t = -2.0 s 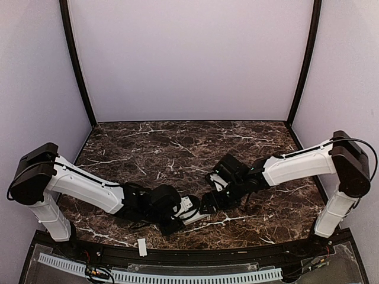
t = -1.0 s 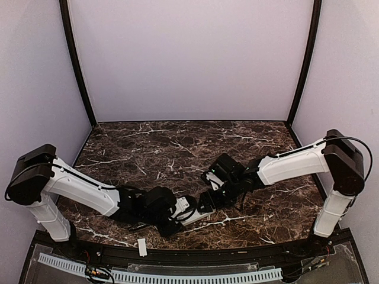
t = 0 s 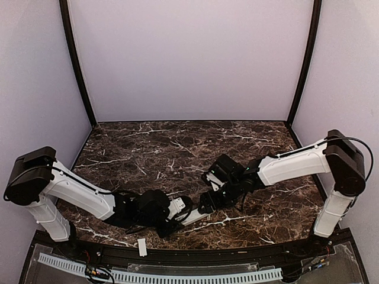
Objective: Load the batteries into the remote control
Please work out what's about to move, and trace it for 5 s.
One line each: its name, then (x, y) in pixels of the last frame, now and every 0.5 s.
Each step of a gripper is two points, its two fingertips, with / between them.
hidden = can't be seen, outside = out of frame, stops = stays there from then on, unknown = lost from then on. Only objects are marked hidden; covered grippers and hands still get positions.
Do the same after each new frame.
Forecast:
robot's left gripper: (179, 220)/(183, 227) (179, 220)/(183, 227) (179, 220)/(183, 227) (179, 220)/(183, 227) (179, 220)/(183, 227) (179, 220)/(183, 227) (179, 220)/(183, 227) (179, 220)/(183, 227) (179, 219)/(183, 228) (180, 208)/(188, 227) (161, 182)/(176, 196)
robot's right gripper: (200, 211)/(215, 207) (200, 212)/(214, 207) (202, 211)/(214, 207) (200, 211)/(216, 204) (203, 176)/(221, 170) (207, 185)/(207, 185) (203, 209)/(203, 209) (203, 210)/(203, 210) (204, 207)/(204, 207) (206, 187)/(210, 185) (207, 191)/(207, 191)

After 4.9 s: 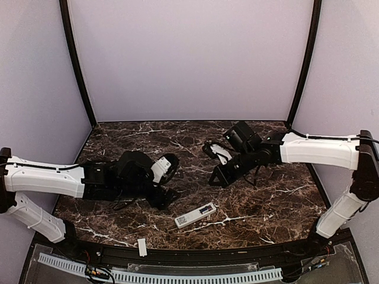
white battery cover: (142, 247) (142, 247) (142, 247) (142, 247) (142, 247) (142, 247) hidden hidden hidden (166, 236) (166, 236)
robot's left gripper: (165, 181)/(180, 196) (150, 186)/(169, 198) (149, 187)/(167, 200) (148, 188)/(166, 201) (136, 179)/(157, 188) (115, 183)/(138, 187) (113, 191)/(134, 194) (112, 189)/(133, 192) stops
robot's right gripper: (209, 184)/(210, 184) (205, 208)/(205, 208) (205, 209)/(205, 209) (204, 209)/(205, 209) (186, 194)/(190, 190) (149, 256)/(146, 236) (139, 256)/(136, 240) (132, 252)/(132, 248) (144, 248)/(144, 247) (162, 235)/(162, 231) (148, 226)/(160, 214)

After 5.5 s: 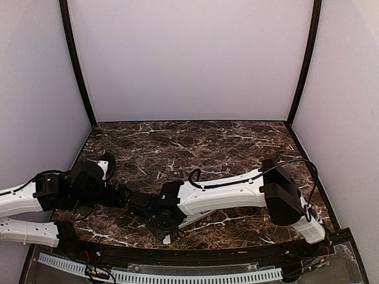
white battery cover: (166, 236) (167, 245) hidden hidden hidden hidden hidden hidden hidden hidden hidden
robot's right gripper: (158, 233)/(169, 224) (164, 241)/(169, 235) (159, 244)/(163, 237) (163, 248)/(164, 247) (186, 242)/(187, 239) (169, 246)/(171, 230) (170, 246)/(168, 229) (172, 242)/(171, 230) (172, 240)/(171, 231) stops

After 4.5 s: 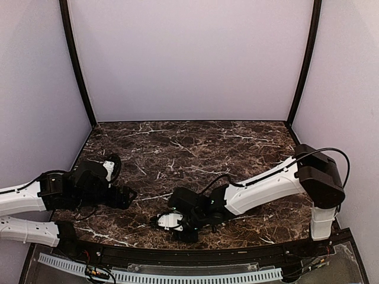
white battery cover: hidden hidden (148, 233) (137, 234) (129, 235) (129, 235) (133, 234) (151, 230) (168, 227) (173, 226) (174, 225)
robot's left gripper: (115, 189)/(136, 194) (115, 189)/(136, 194) (115, 189)/(136, 194) (115, 189)/(136, 194) (110, 192)/(125, 192) (100, 197)/(112, 193) (92, 195)/(105, 191) (93, 195)/(106, 192) (114, 198)/(127, 199) (142, 213)/(151, 217) (163, 218)/(166, 219)
robot's right gripper: (173, 240)/(173, 232) (172, 239)/(172, 234) (174, 238)/(174, 233) (173, 238)/(174, 231) (138, 227)/(144, 221) (134, 235)/(138, 230) (131, 237)/(131, 236) (148, 232)/(148, 232) (176, 226)/(176, 226) (181, 225)/(184, 223) (182, 229)/(188, 227)

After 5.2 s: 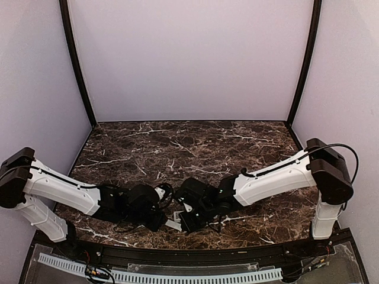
white battery cover: (174, 225) (174, 225) (175, 226) (176, 227) (177, 227) (178, 228) (179, 229) (180, 229) (181, 230) (177, 239) (172, 254)
robot's left gripper: (164, 218)/(167, 219) (159, 213)/(163, 214) (157, 214)/(162, 216) (157, 216)/(164, 219) (158, 216)/(164, 219) (158, 217)/(164, 220) (158, 217)/(164, 220) (160, 218)/(167, 221) stops

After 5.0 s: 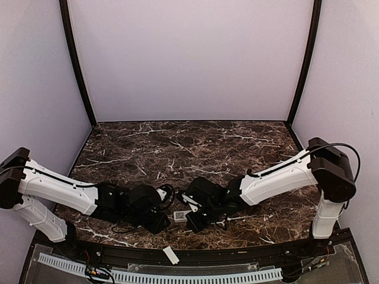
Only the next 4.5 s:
robot's left gripper: (163, 220)/(169, 224) (153, 215)/(160, 222) (138, 213)/(147, 221) (134, 203)/(144, 210) (133, 204)/(143, 210) (133, 204)/(143, 211) (133, 205)/(143, 212) (131, 203)/(141, 210) stops
robot's right gripper: (188, 226)/(188, 226) (170, 250)/(180, 241) (165, 254)/(177, 243) (163, 265)/(170, 255) (164, 258)/(168, 253) (167, 255)/(168, 252) (167, 255)/(171, 248) (160, 263)/(163, 254) (162, 249)/(164, 246) (161, 256)/(165, 248)

